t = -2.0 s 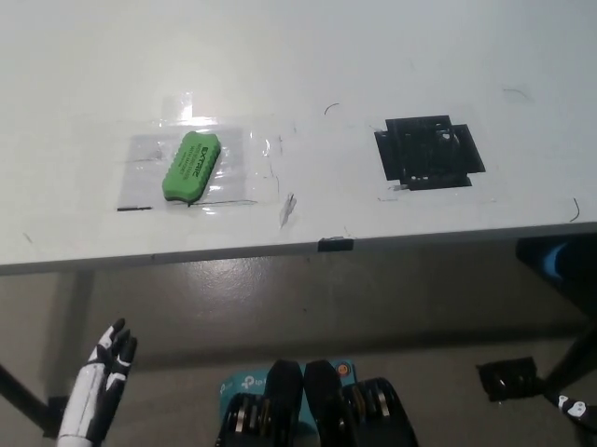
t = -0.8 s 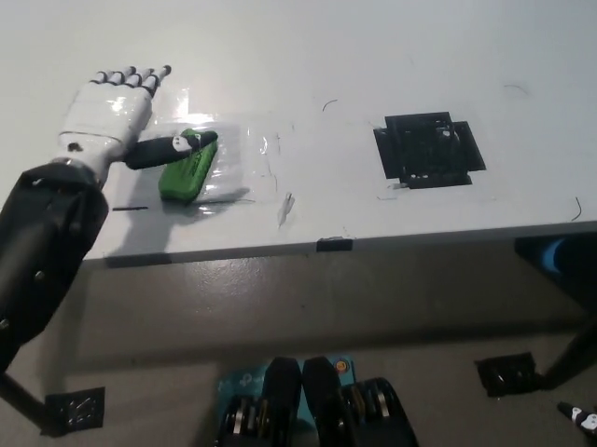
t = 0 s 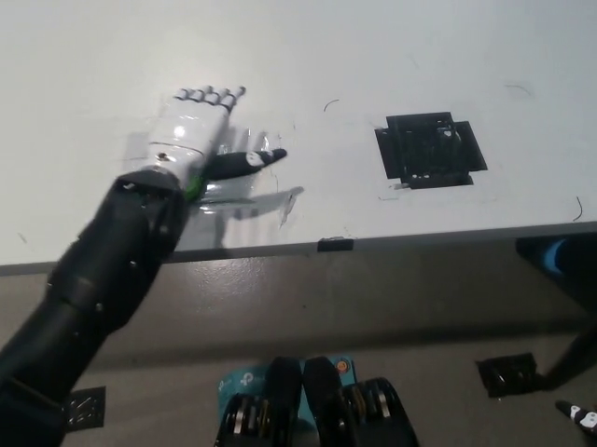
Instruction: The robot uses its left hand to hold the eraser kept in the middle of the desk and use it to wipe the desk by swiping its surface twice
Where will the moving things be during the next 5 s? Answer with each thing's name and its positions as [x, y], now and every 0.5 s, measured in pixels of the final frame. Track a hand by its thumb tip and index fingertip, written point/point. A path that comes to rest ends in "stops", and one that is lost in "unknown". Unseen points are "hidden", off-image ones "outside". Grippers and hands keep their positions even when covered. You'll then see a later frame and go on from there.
green whiteboard eraser: [191, 167] hidden hidden [191, 167] [191, 167] hidden hidden [191, 167] [191, 167] [195, 167] [226, 168]
left robot hand: [285, 153]/[243, 89] [290, 175]/[248, 119] [282, 188]/[240, 132] [292, 208]/[253, 151] [291, 196]/[256, 133] [305, 169]/[272, 100] [272, 200]/[240, 134] [263, 210]/[229, 147] [265, 208]/[225, 150] [272, 200]/[228, 147] [302, 202]/[258, 148]
right robot hand: [558, 404]/[595, 393] [557, 404]/[595, 393] [558, 402]/[595, 391] [560, 401]/[595, 391] [566, 414]/[595, 403] [569, 418]/[595, 407] [571, 417]/[595, 406] [572, 416]/[595, 405] [573, 412]/[595, 401] [572, 404]/[595, 393] [561, 387]/[595, 376]

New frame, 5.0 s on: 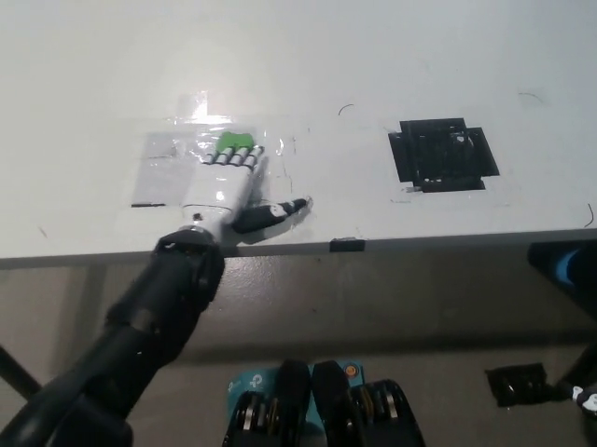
green whiteboard eraser: [229, 168] [296, 171] [374, 185] [360, 183] [280, 173] [197, 170] [173, 173] [179, 173] stops
left robot hand: [305, 202]/[260, 148] [368, 223]/[332, 160] [445, 249]/[410, 182] [430, 245]/[396, 178] [351, 219]/[312, 159] [271, 197]/[224, 148] [246, 191]/[194, 150] [243, 175]/[193, 133] [229, 57]/[167, 31] [187, 85]/[130, 6] [200, 281]/[170, 219]
right robot hand: [560, 386]/[595, 374] [555, 380]/[595, 369] [548, 383]/[595, 372] [545, 382]/[595, 371] [550, 387]/[595, 376] [561, 392]/[595, 380] [563, 394]/[595, 383] [569, 400]/[595, 389] [576, 414]/[595, 403] [582, 417]/[595, 406] [586, 408]/[595, 397]

